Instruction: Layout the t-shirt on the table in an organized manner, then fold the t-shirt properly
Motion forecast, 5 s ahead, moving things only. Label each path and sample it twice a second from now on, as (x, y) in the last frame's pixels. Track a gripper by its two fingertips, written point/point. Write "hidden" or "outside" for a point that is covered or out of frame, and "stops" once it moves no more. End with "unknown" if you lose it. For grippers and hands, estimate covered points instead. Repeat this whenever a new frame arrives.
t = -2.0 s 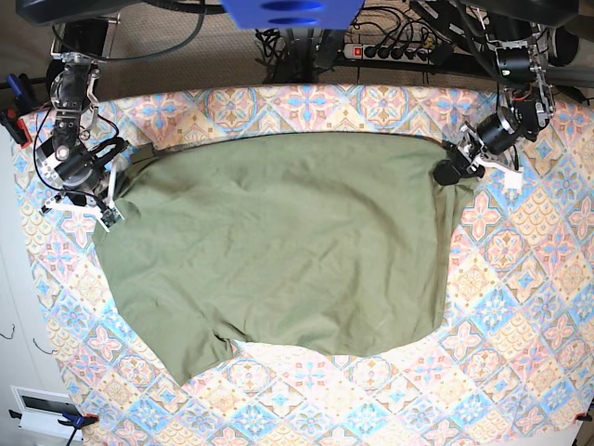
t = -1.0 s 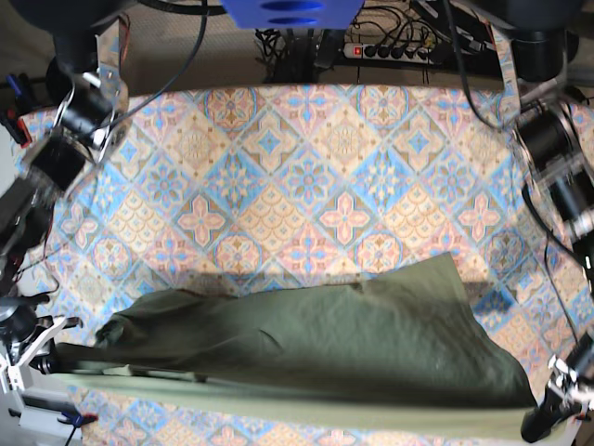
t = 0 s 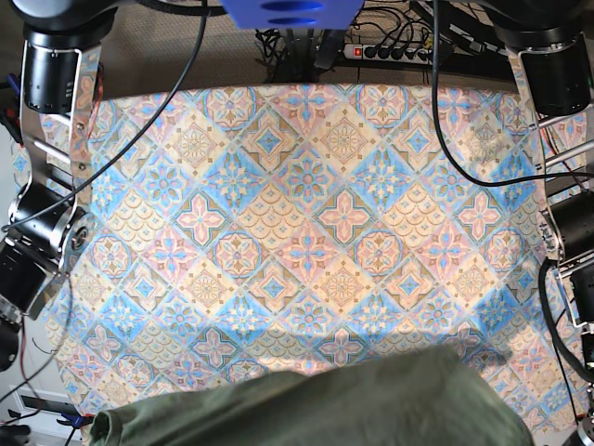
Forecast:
olive green t-shirt: (353, 413) (302, 390) (301, 401) (313, 314) (301, 229) (300, 214) (298, 199) (297, 190) stops
robot's left gripper: outside outside outside (514, 263)/(513, 263) (507, 143)/(507, 144) (502, 116)/(494, 123) (540, 189)/(523, 199) (472, 290)/(450, 303) (459, 287)/(435, 300) (466, 279)/(443, 293) (422, 288)/(420, 289)
robot's right gripper: outside outside outside (94, 260)/(92, 260) (114, 143)/(113, 144) (105, 107)/(94, 112) (68, 120)/(53, 125) (87, 196)/(72, 201) (88, 189)/(74, 193) (87, 197)/(73, 201) (96, 195)/(82, 199)

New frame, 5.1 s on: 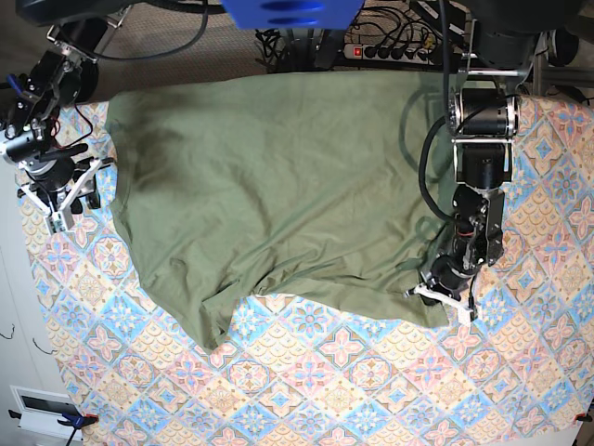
olive green t-shirt: (297, 190) (305, 201) (336, 204) (336, 204) (336, 211) (335, 221) (334, 232) stops
robot's left gripper: (424, 294)/(422, 295) (483, 276)/(482, 276) (503, 257)/(477, 269) (513, 278)/(490, 288) (508, 271)/(495, 277) (482, 260)/(473, 265) (471, 349)/(471, 350) (499, 316)/(499, 316) (505, 309)/(505, 309) (503, 299)/(503, 299) (503, 297)/(502, 297)
robot's right gripper: (98, 195)/(83, 199) (101, 194)/(87, 198) (116, 211)/(102, 216) (127, 206)/(113, 211) (130, 195)/(116, 199) (130, 197)/(116, 201) (130, 213)/(116, 216) (163, 259)/(150, 265) (201, 264)/(190, 272) (234, 273)/(223, 280) (235, 269)/(224, 275)

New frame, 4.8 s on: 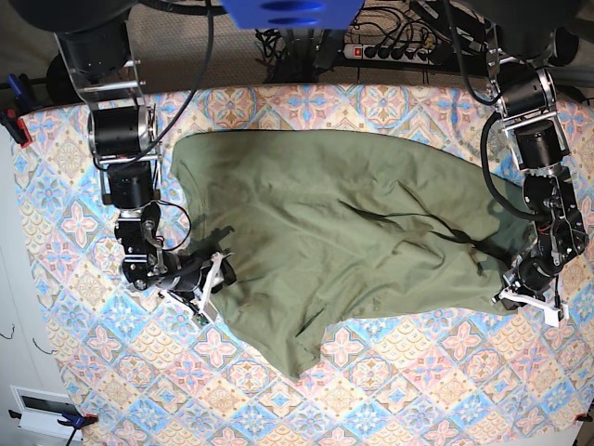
olive green t-shirt: (336, 232) (336, 230) (336, 230) (336, 230) (336, 230) (335, 230) (334, 235) (281, 273) (223, 278) (207, 275) (206, 274)
robot's left gripper: (503, 299)/(503, 299) (499, 296)/(499, 296) (499, 292)/(499, 293) (499, 290)/(498, 291) (499, 290)/(498, 291) (497, 292)/(497, 292) (499, 330)/(499, 330) (561, 361)/(561, 361) (549, 338)/(549, 339) (435, 305)/(417, 311) (346, 312)/(327, 320)
robot's right gripper: (231, 268)/(219, 275) (233, 283)/(222, 289) (234, 290)/(223, 297) (224, 293)/(213, 299) (225, 278)/(214, 283) (216, 273)/(215, 274) (173, 294)/(172, 294) (48, 335)/(47, 335) (31, 330)/(30, 330) (34, 336)/(33, 336) (40, 330)/(39, 330)

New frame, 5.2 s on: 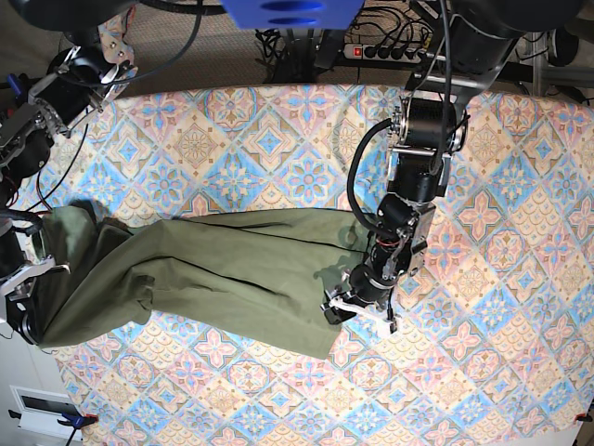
olive green t-shirt: (206, 274) (206, 274) (206, 274) (206, 273) (208, 271) (210, 270) (210, 270) (210, 270) (241, 252) (284, 226) (286, 217)
robot's left gripper: (345, 305)/(326, 313) (324, 296)/(323, 296) (337, 261)/(336, 261) (349, 211)/(348, 212) (380, 166)/(380, 166) (390, 269)/(382, 270) (359, 271)/(339, 278) (338, 278)/(337, 279) (376, 277)/(374, 277) (447, 182)/(445, 182) (442, 162)/(421, 170)
robot's right gripper: (39, 330)/(38, 330) (39, 329)/(38, 330) (39, 330)/(38, 330) (39, 330)/(38, 330) (43, 332)/(42, 332) (49, 315)/(48, 315) (49, 316)/(48, 316) (49, 316)/(48, 316) (49, 315)/(48, 315) (73, 294)/(72, 295) (82, 295)/(81, 296)

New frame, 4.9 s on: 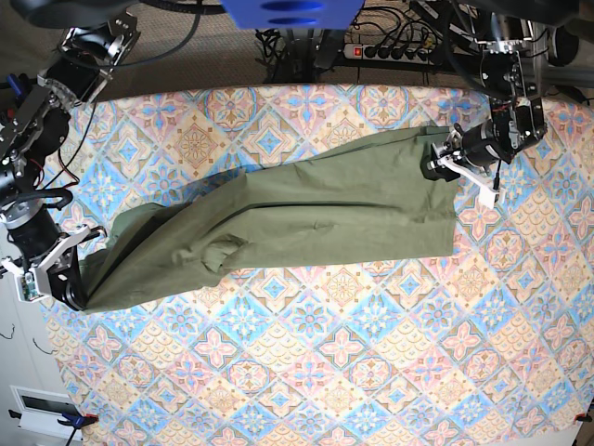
olive green t-shirt: (286, 217) (286, 217) (286, 217) (281, 219) (274, 221) (266, 223) stops
robot's left gripper: (440, 159)/(422, 166) (457, 192)/(436, 204) (440, 197)/(422, 209) (431, 227)/(430, 227) (444, 281)/(443, 281) (443, 225)/(435, 229) (418, 239)/(411, 243) (415, 241)/(397, 256) (433, 244)/(414, 258) (408, 242)/(395, 251) (409, 245)/(395, 253)
robot's right gripper: (83, 295)/(82, 295) (81, 294)/(80, 295) (81, 294)/(80, 295) (81, 295)/(79, 296) (34, 288)/(32, 288) (40, 290)/(39, 290) stops

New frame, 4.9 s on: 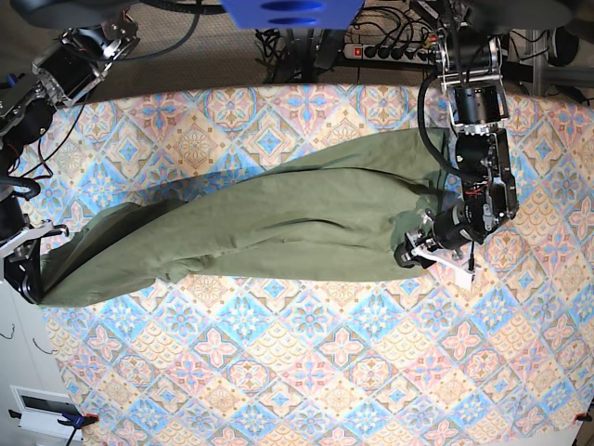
olive green t-shirt: (265, 223) (265, 223) (266, 222) (266, 222) (266, 222) (266, 222) (266, 222) (266, 222) (266, 223) (260, 224) (213, 218)
robot's left gripper: (409, 247)/(396, 255) (409, 241)/(395, 248) (395, 245)/(394, 245) (396, 245)/(395, 246) (396, 242)/(391, 243) (396, 241)/(391, 243) (433, 245)/(427, 250) (424, 235)/(413, 242) (415, 252)/(414, 253) (426, 294)/(425, 294) (491, 289)/(490, 290)
robot's right gripper: (41, 290)/(40, 290) (41, 290)/(39, 290) (48, 292)/(47, 292) (48, 292)/(47, 292) (48, 292)/(47, 293) (48, 292)/(46, 292) (48, 292)/(47, 293) (48, 292)/(47, 292) (48, 292)/(47, 293) (26, 287)/(24, 287) outside

